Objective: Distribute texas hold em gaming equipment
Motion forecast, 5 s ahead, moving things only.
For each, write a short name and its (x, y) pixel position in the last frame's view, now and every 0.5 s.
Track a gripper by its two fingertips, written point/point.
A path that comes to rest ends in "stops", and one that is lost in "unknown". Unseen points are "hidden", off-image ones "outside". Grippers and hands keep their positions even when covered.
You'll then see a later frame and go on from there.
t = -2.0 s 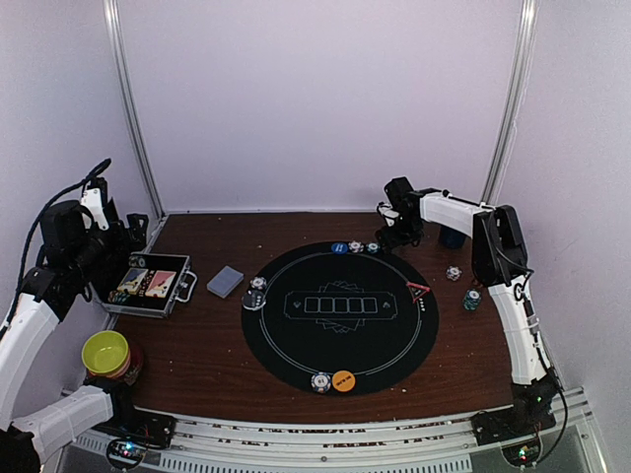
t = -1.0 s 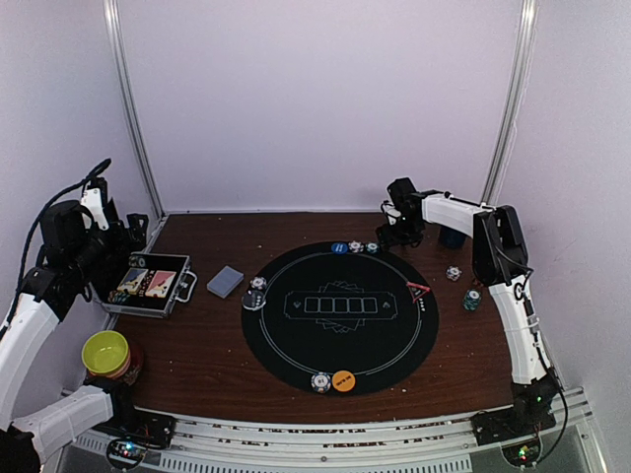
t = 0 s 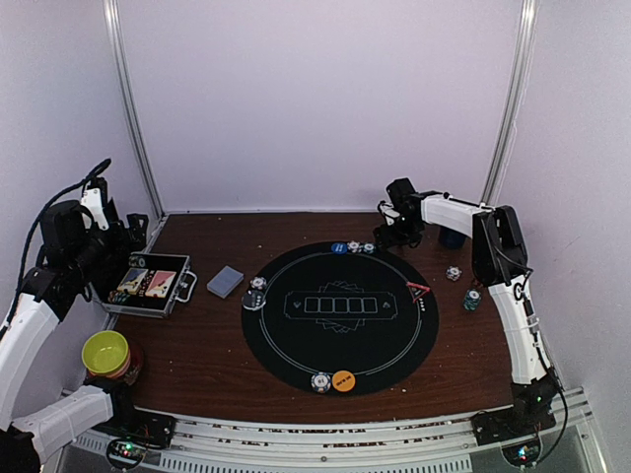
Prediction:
green poker chips: (473, 296) (473, 296) (473, 296) (473, 296) (473, 296) (473, 296) (473, 296) (473, 296) (473, 296) (475, 293) (447, 281)
right gripper: (375, 236)/(381, 249) (412, 252)/(418, 265) (449, 267)/(456, 280) (463, 282)/(471, 295) (464, 290)/(474, 303) (464, 293)/(475, 305) (464, 294)/(475, 305) (465, 294)/(475, 306) (467, 292)/(476, 304) (471, 288)/(479, 299) (443, 276)/(450, 289)

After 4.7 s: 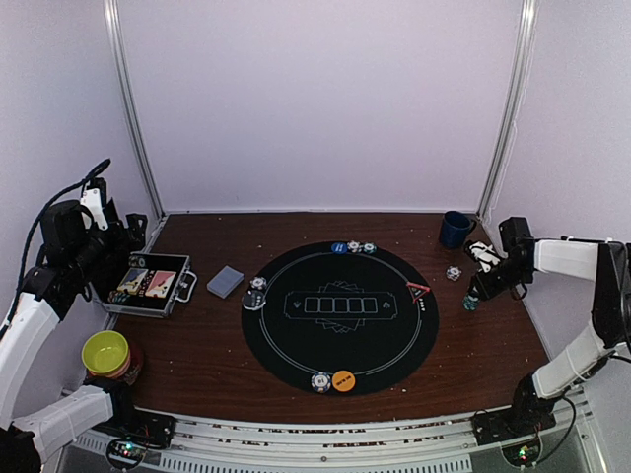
green poker chips: (476, 292) (431, 276) (354, 321) (305, 357) (296, 371) (298, 376) stops
right gripper: (472, 286)/(480, 298) (428, 270)/(435, 285) (352, 314)/(357, 331) (304, 349)/(308, 366) (294, 363)/(299, 379) (295, 368)/(300, 385) stops

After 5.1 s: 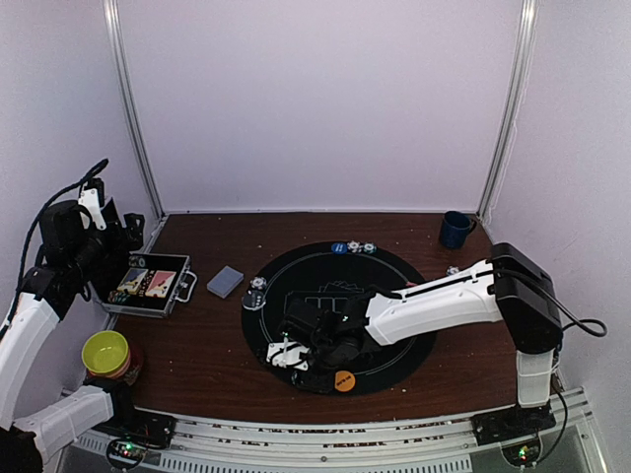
green poker chips: hidden hidden (472, 299) (472, 299) (472, 299) (472, 299) (472, 299) (472, 299) (472, 298) (472, 294) (444, 259)
right gripper: (296, 368)/(303, 387) (313, 348)/(321, 369) (398, 263)/(412, 280) (453, 281)/(463, 295) (463, 290)/(473, 303) (461, 293)/(473, 307) (466, 293)/(475, 304) (466, 293)/(475, 304) (466, 292)/(475, 303) (467, 288)/(475, 300) (438, 254)/(447, 266)

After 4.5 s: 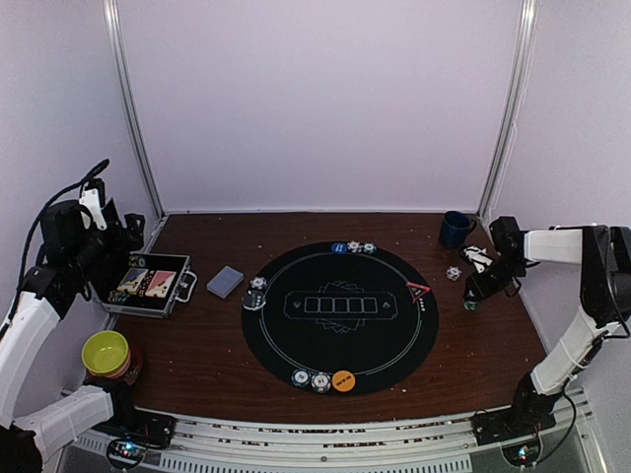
green poker chips: (472, 294) (442, 256) (317, 242) (283, 265) hidden hidden (286, 279) stops
left gripper: (141, 218)/(139, 245) (141, 218)/(139, 245) (141, 218)/(139, 245) (143, 218)/(140, 245) (143, 218)/(140, 245) (150, 217)/(146, 245) (159, 217)/(154, 244) (226, 210)/(218, 232) (287, 224)/(278, 242) (303, 251)/(292, 266) (298, 268)/(285, 279)
right gripper: (467, 288)/(475, 300) (436, 251)/(445, 263) (312, 237)/(321, 248) (277, 260)/(287, 270) (279, 271)/(289, 281) (288, 255)/(300, 267) (299, 232)/(313, 244) (355, 227)/(372, 241) (389, 236)/(403, 249) (395, 234)/(410, 246) (395, 236)/(410, 247)

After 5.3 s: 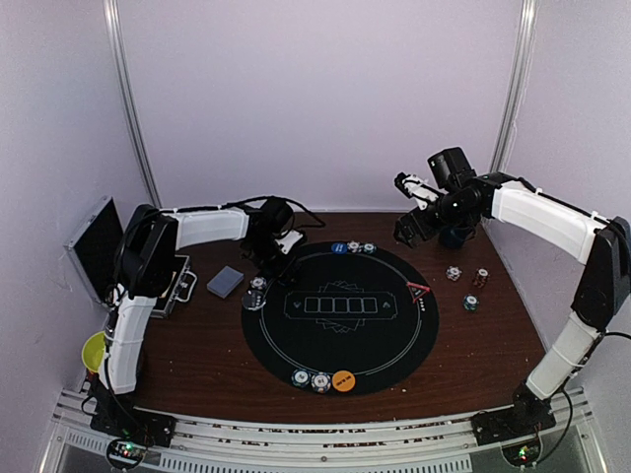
green poker chips: (286, 279) (286, 279) (282, 277) (278, 274) (271, 273) stops
left gripper: (296, 276)/(280, 283) (293, 276)/(280, 283) (289, 274)/(276, 281) (285, 271)/(272, 278) (278, 269)/(265, 276) (275, 268)/(262, 275) (276, 267)/(262, 275) (280, 254)/(266, 265) (279, 223)/(268, 240) (241, 253)/(232, 270) (222, 246)/(215, 269)
right gripper: (395, 236)/(410, 247) (395, 236)/(410, 247) (395, 236)/(410, 247) (395, 236)/(410, 247) (395, 236)/(410, 247) (395, 236)/(410, 247) (395, 236)/(410, 247) (395, 236)/(410, 247) (396, 235)/(411, 247) (456, 228)/(464, 243) (473, 245)/(478, 258)

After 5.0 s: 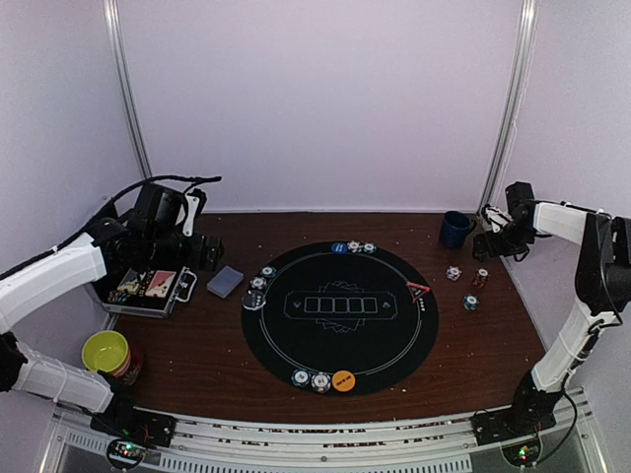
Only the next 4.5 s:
red poker chips: (482, 274) (482, 274) (482, 274) (482, 274) (482, 274) (480, 270) (464, 256) (414, 238) (400, 241) (389, 245)
right gripper: (474, 246)/(479, 259) (474, 260)/(481, 272) (474, 266)/(482, 277) (476, 267)/(483, 278) (478, 268)/(484, 278) (476, 265)/(482, 275) (460, 252)/(466, 261) (409, 234)/(417, 244) (395, 237)/(404, 247) (384, 241)/(393, 251)

